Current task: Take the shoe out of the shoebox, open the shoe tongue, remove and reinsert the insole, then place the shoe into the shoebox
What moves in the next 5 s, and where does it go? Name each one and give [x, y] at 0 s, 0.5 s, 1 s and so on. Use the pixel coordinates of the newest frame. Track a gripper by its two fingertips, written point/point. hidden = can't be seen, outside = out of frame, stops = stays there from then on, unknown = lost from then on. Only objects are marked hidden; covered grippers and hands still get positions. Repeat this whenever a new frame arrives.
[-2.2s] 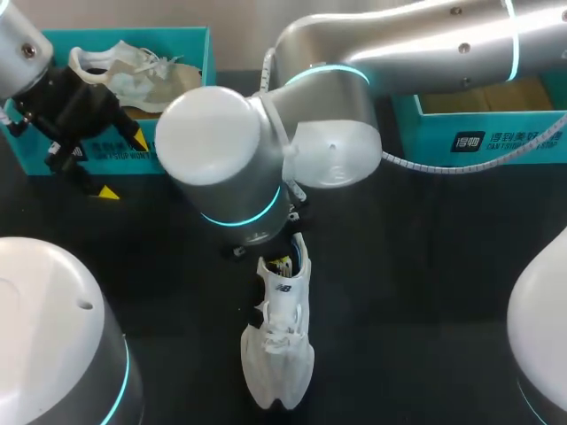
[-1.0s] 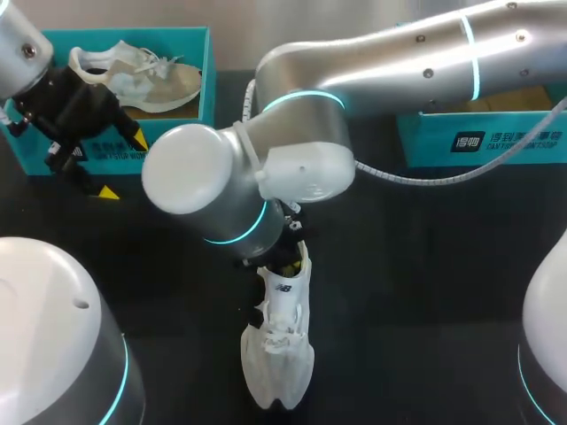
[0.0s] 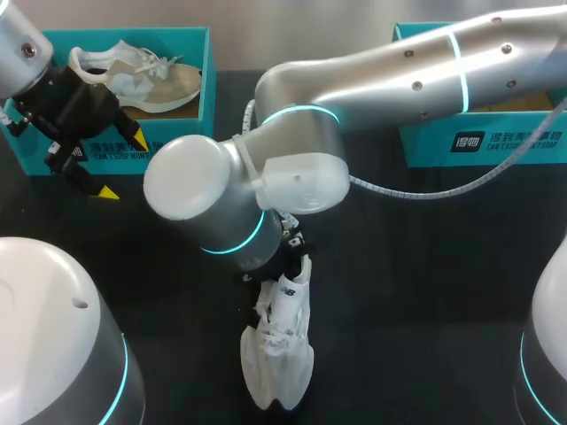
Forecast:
robot's right gripper: [293, 287]/[293, 287] [297, 291]/[297, 291] [290, 294]/[290, 294] [293, 267]/[293, 267] [297, 271]/[297, 271] [278, 271]/[278, 271] [287, 267]/[287, 267] [282, 278]/[282, 278] [268, 287]/[286, 283] [251, 289]/[298, 277] [251, 295]/[300, 281]

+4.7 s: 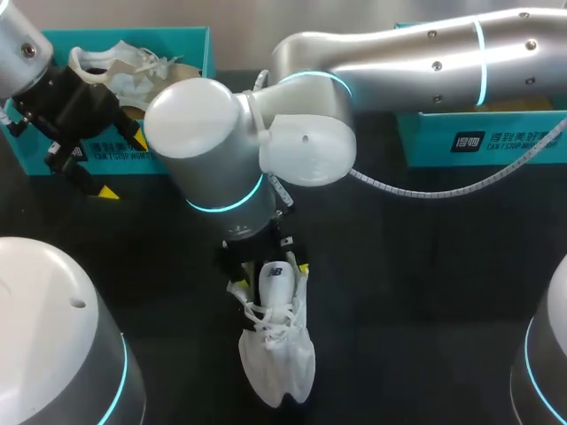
robot's right gripper: [250, 287]/[298, 275] [249, 299]/[298, 285] [251, 317]/[301, 301] [248, 345]/[302, 325] [266, 353]/[290, 342] [271, 324]/[286, 317] [272, 298]/[284, 295] [272, 294]/[284, 291] [276, 289]/[289, 286] [274, 289]/[290, 286] [255, 276]/[285, 263]

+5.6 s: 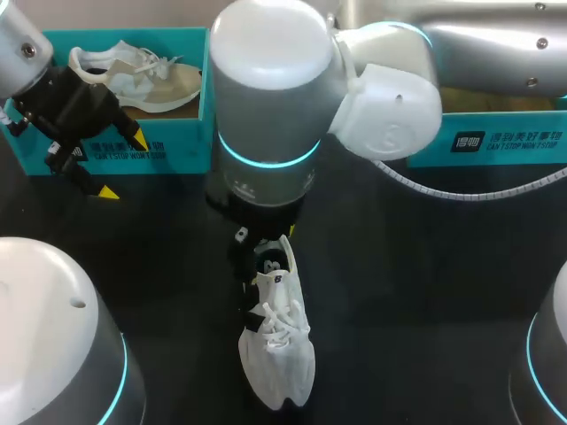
white sneaker with black patches: [276, 321] [276, 321] [276, 321] [276, 321] [276, 321] [276, 321] [281, 320] [288, 313] [291, 295] [301, 255] [320, 220]
robot's right gripper: [251, 284]/[282, 242] [262, 269]/[276, 219] [252, 256]/[249, 207] [265, 253]/[258, 209] [271, 256]/[264, 217] [269, 257]/[264, 230] [271, 257]/[268, 239] [270, 250]/[269, 243] [277, 222]/[276, 215] [294, 175]/[294, 168] [304, 163]/[304, 156]

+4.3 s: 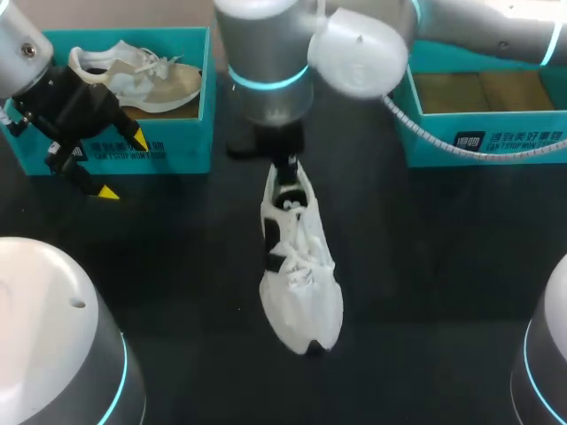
white sneaker with black patches: [299, 262] [305, 243] [342, 184] [370, 151] [398, 118] [441, 86] [486, 54] [521, 31] [537, 19] [544, 13] [541, 15]
robot's right gripper: [288, 194]/[287, 186] [298, 172]/[297, 165] [340, 117]/[340, 109] [403, 64]/[402, 57] [404, 60]/[404, 53] outside outside outside outside outside outside

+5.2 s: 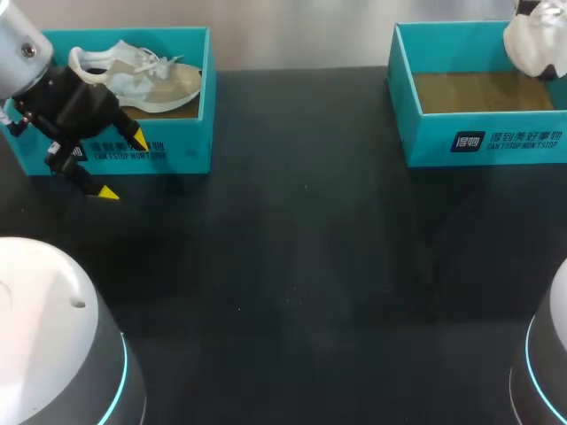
white sneaker with black patches: [540, 16] [525, 20] [512, 21] [508, 18] [508, 17] [506, 31] [503, 48] [501, 56] [501, 61] [501, 65] [500, 75]

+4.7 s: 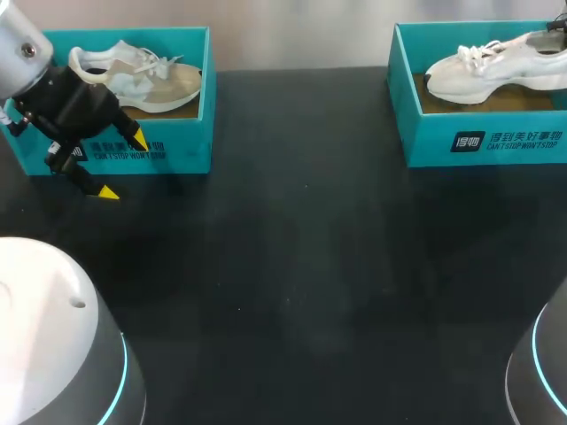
white sneaker with black patches: [501, 67] [499, 80] [498, 92] [497, 101] [497, 104] [498, 107] stops
robot's right gripper: outside outside [564, 91]/outside [559, 104]/[565, 103] [560, 118]/outside [559, 122]/[565, 121] [560, 120]/outside [558, 128]/[565, 127] [555, 129]/outside [553, 126]/outside [541, 111]/outside

